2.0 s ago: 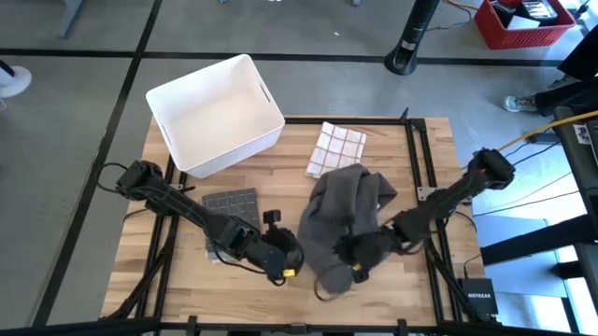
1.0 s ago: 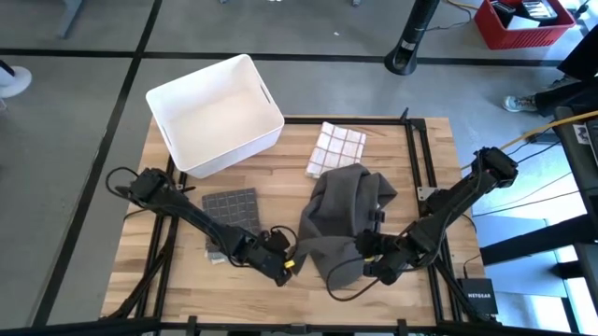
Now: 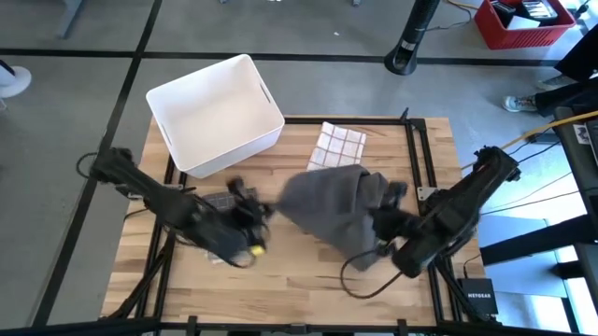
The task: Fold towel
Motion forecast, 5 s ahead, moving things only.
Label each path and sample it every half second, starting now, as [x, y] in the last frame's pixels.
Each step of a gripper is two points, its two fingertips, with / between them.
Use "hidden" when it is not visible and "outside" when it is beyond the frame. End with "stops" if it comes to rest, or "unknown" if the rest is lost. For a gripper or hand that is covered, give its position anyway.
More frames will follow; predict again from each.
dark gray towel: [338, 210] [332, 187] [326, 163] [320, 140] [315, 171] [302, 200] [299, 217] [301, 223] stops
robot's left gripper: [277, 206]/[277, 207] [242, 133]/[242, 133] [235, 90]/[235, 90] [216, 82]/[217, 83] [225, 109]/[225, 109] [232, 191]/[232, 191] [251, 241]/[251, 242] [254, 250]/[254, 250] stops
robot's right gripper: [364, 210]/[364, 210] [393, 134]/[393, 133] [403, 85]/[404, 84] [411, 65]/[412, 64] [392, 94]/[393, 93] [351, 183]/[352, 182] [336, 238]/[336, 237] [338, 261]/[338, 260] [361, 267]/[359, 254] [362, 256]/[360, 245] [357, 250]/[354, 241]

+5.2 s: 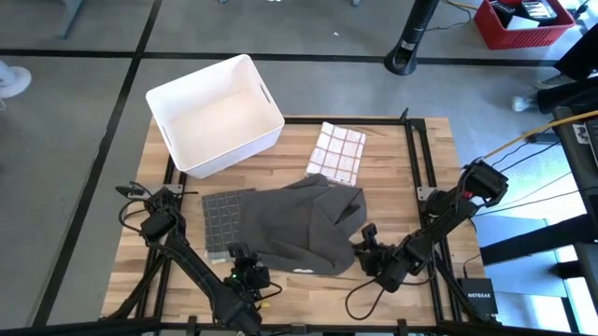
dark gray towel: [301, 227] [303, 227] [313, 227] [320, 220] [315, 208] [302, 195] [311, 185] [320, 162] [331, 106] [327, 140] [325, 193]
robot's left gripper: [256, 254]/[257, 254] [254, 252]/[254, 252] [260, 240]/[260, 240] [241, 195]/[241, 195] [227, 177]/[227, 178] [197, 132]/[197, 132] [232, 151]/[232, 152] [257, 82]/[257, 83] [215, 22]/[216, 22] [251, 112]/[251, 112] [255, 206]/[254, 207]
robot's right gripper: [355, 249]/[354, 243] [358, 251]/[358, 251] [370, 235]/[371, 234] [398, 187]/[398, 187] [413, 161]/[414, 160] [433, 132]/[434, 131] [418, 147]/[419, 145] [423, 74]/[424, 73] outside [440, 65]/[441, 64] [405, 158]/[406, 157]

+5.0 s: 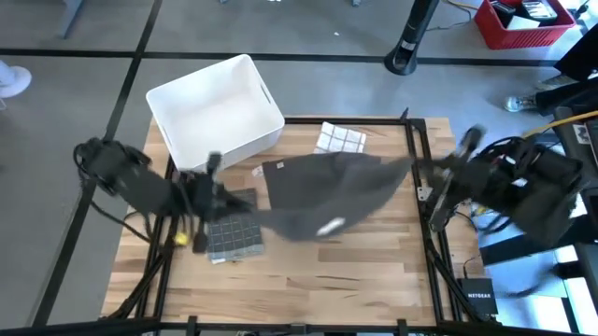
dark gray towel: [325, 193] [320, 218] [320, 236] [323, 249] [323, 248] [322, 239] [322, 233] [322, 233] [322, 233] [322, 237] [322, 247]
robot's left gripper: [255, 206]/[254, 207] [271, 254]/[271, 254] [278, 295]/[278, 295] outside outside [271, 285]/[271, 285] [266, 262]/[266, 263] [266, 264]/[266, 264] [266, 264]/[266, 264] [266, 274]/[266, 275] outside
robot's right gripper: [405, 158]/[406, 157] [370, 244]/[370, 243] [397, 294]/[397, 293] [413, 331]/[413, 330] [403, 322]/[403, 321] [376, 280]/[377, 279] [375, 262]/[376, 258] [374, 267]/[377, 255] [374, 261]/[376, 251] [376, 268]/[376, 267] [387, 332]/[387, 331]

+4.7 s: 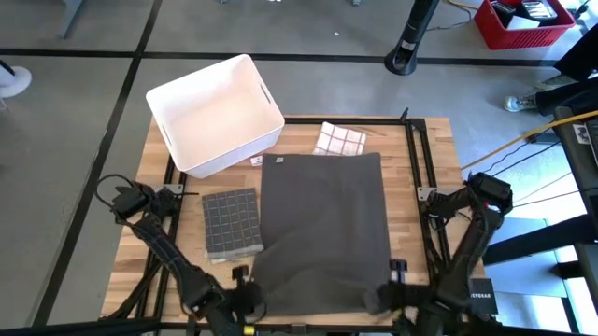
dark gray towel: [322, 238] [323, 256] [322, 257] [322, 238] [323, 230] [323, 223] [323, 221] stops
robot's left gripper: [263, 298]/[263, 298] outside outside [273, 239]/[273, 240] [265, 193]/[265, 193] [263, 174]/[263, 175] [272, 175]/[272, 175] [272, 175]/[272, 176] [262, 170]/[263, 170] [269, 166]/[269, 166] [267, 165]/[270, 171]
robot's right gripper: [378, 291]/[378, 290] outside [385, 325]/[385, 325] [369, 233]/[369, 233] [379, 192]/[380, 191] [384, 174]/[384, 174] [383, 183]/[383, 182] [395, 174]/[395, 174] [390, 171]/[390, 171] [392, 169]/[393, 169] [388, 173]/[395, 168]

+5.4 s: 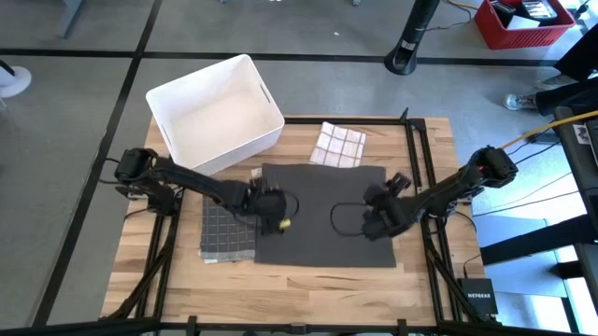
dark gray towel: [324, 217] [323, 219] [320, 236] [317, 249] [317, 249] [317, 249] [317, 249] [317, 250] [317, 251] [317, 248] [316, 241]
robot's left gripper: [274, 197]/[277, 206] [271, 243]/[271, 253] [261, 270]/[261, 280] [273, 254]/[273, 264] [295, 267]/[292, 278] [282, 287]/[278, 299] [254, 296]/[252, 308] [250, 291]/[248, 302] [250, 293]/[249, 296] [250, 308]/[250, 309] [260, 271]/[260, 271]
robot's right gripper: [375, 192]/[383, 182] [364, 264]/[364, 251] [376, 298]/[376, 286] [362, 281]/[362, 268] [343, 266]/[344, 253] [355, 318]/[350, 301] [380, 325]/[379, 309] [377, 316]/[376, 301] [378, 302]/[378, 296] [384, 307]/[384, 306] [378, 277]/[379, 277]

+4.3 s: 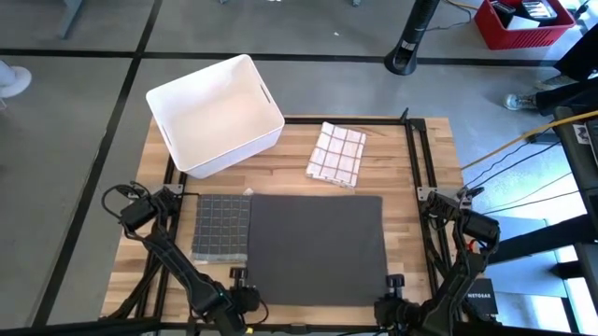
dark gray towel: [317, 251] [316, 244] [316, 236] [316, 229] [316, 224] [317, 218] [316, 220] stops
robot's left gripper: [250, 298]/[250, 299] [256, 300]/[256, 300] [255, 236]/[255, 237] [255, 213]/[255, 214] [258, 206]/[258, 207] [261, 195]/[263, 203] [271, 220]/[272, 231] [263, 226]/[264, 236] [305, 223]/[305, 234] [312, 225]/[312, 235] [313, 225]/[312, 236]
robot's right gripper: [380, 299]/[380, 298] [383, 297]/[383, 297] [376, 251]/[376, 250] [381, 224]/[381, 224] [377, 213]/[377, 213] [377, 209]/[382, 202] [353, 228]/[358, 214] [362, 241]/[364, 227] [367, 225]/[375, 213] [377, 228]/[387, 223] [366, 227]/[375, 224]

